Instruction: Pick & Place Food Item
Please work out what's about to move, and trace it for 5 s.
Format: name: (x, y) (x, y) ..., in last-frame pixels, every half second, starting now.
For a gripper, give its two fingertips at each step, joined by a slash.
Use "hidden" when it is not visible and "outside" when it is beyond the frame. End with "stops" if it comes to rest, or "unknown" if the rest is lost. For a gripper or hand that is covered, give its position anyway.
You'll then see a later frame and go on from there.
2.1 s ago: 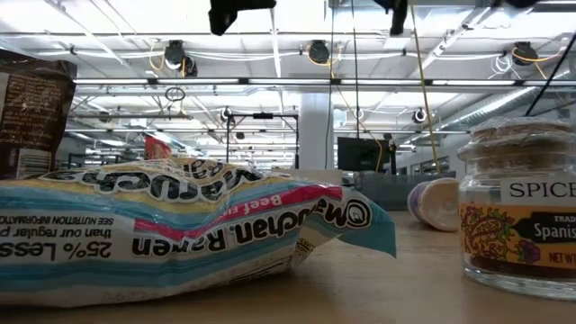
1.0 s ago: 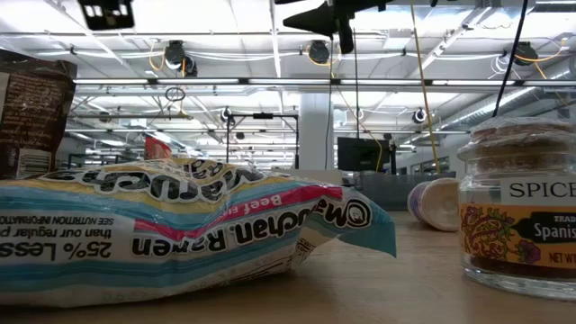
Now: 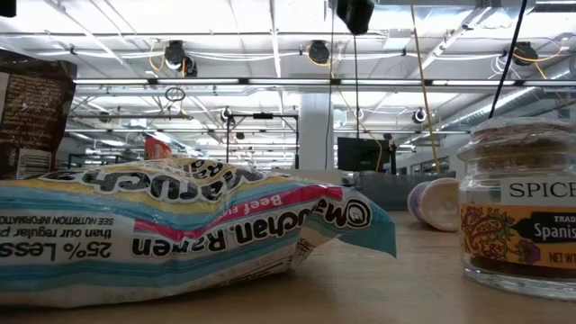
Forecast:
brown snack pouch: (22, 131) (22, 131) (22, 131) (22, 131) (22, 131) (22, 131) (22, 131) (19, 131) (19, 131) (18, 131) (8, 127)
robot's left gripper: outside outside outside outside outside outside outside (1, 79)/outside (2, 76)/outside outside outside

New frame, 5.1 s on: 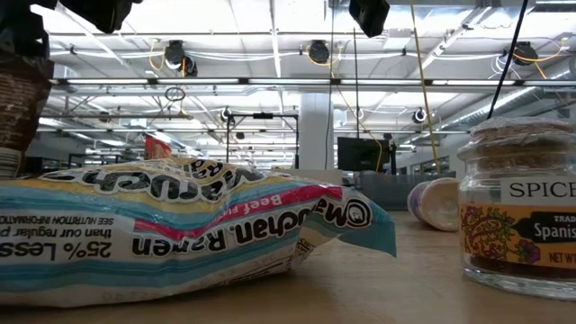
brown snack pouch: (5, 126) (81, 89) (157, 53) (232, 16) (265, 18) (288, 15) (297, 10) (298, 10) (301, 29) (321, 40) (334, 15)
robot's left gripper: outside outside outside outside outside outside outside outside outside (271, 30)/(272, 12) (293, 7)/outside
robot's right gripper: outside outside outside outside outside outside outside outside outside (308, 11)/(308, 11) outside

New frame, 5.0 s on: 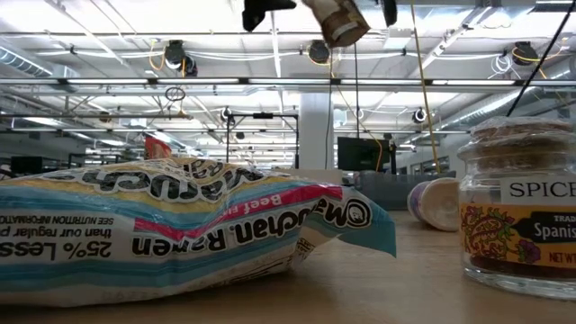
brown snack pouch: (335, 14) (348, 3) (341, 1) (336, 3) (335, 4) (335, 5) (333, 6) (321, 19) (308, 32) (301, 41) (299, 43)
robot's left gripper: (294, 5)/outside outside outside outside outside outside outside outside outside (298, 12)/(298, 11) (298, 12)/(298, 11)
robot's right gripper: outside outside outside outside outside outside outside outside outside outside/(311, 16) (313, 2)/(312, 13)

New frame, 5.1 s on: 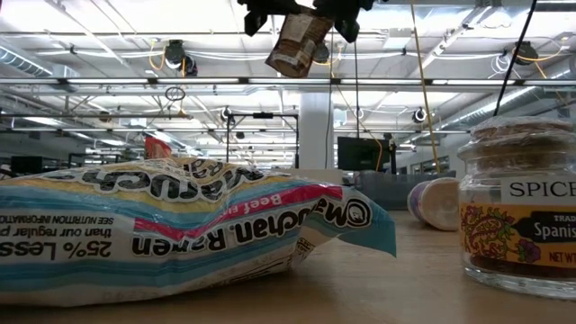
brown snack pouch: (299, 44) (300, 41) (301, 44) (304, 55) (291, 51) (277, 70) (289, 93) (306, 111) (315, 128) (318, 149) (319, 160)
robot's left gripper: (297, 12)/(297, 12) (300, 8)/(300, 7) (298, 16)/(300, 6) (271, 19)/(275, 4) (239, 12)/outside outside (273, 6)/outside (267, 36)/(270, 22) (258, 43)/(260, 29) stops
robot's right gripper: (314, 6)/(314, 13) (314, 15)/(314, 16) (313, 16)/(313, 16) (316, 29)/(316, 29) (305, 25)/(305, 25) (291, 55)/(291, 55) (293, 68)/(293, 68) (309, 91)/(309, 91) (317, 111)/(317, 111) (320, 130)/(320, 130) (325, 140)/(325, 140)

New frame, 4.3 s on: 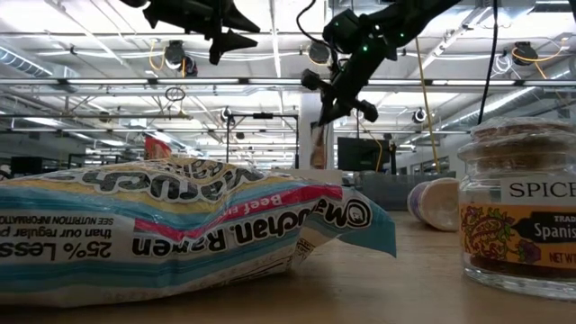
brown snack pouch: (318, 146) (319, 157) (320, 163) (321, 170) (318, 176) (320, 177) (328, 176) stops
robot's left gripper: (257, 43)/(259, 30) (257, 43)/(259, 30) (257, 43)/(259, 30) (257, 43)/(259, 30) (257, 45)/(258, 31) (257, 45)/(258, 31) (257, 45)/(258, 32) (257, 45)/(258, 32) (257, 45)/(258, 32) (255, 47)/(257, 34) (236, 29)/(236, 13)
robot's right gripper: (320, 126)/(320, 126) (324, 138)/(324, 138) (325, 143)/(325, 143) (321, 157)/(321, 157) (321, 160)/(321, 160) (325, 164)/(325, 164) (332, 158)/(332, 158) (332, 158)/(332, 158) (330, 157)/(334, 159) (318, 139)/(324, 141) (314, 90)/(319, 94)

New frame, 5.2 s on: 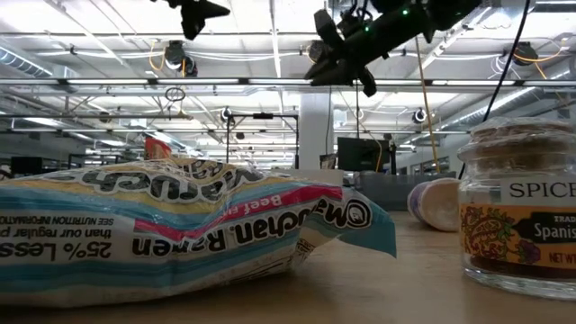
robot's left gripper: (229, 12)/outside outside outside outside (250, 66)/(257, 43) (215, 48)/(219, 28) outside (194, 3)/outside (206, 17)/outside (212, 17)/outside (212, 16)/outside
robot's right gripper: (305, 79)/(309, 84) (312, 42)/(313, 51) outside outside outside outside (272, 85)/(274, 98) (286, 157)/(285, 159) (296, 170)/(293, 169) (291, 192)/(289, 188) (296, 214)/(293, 210)

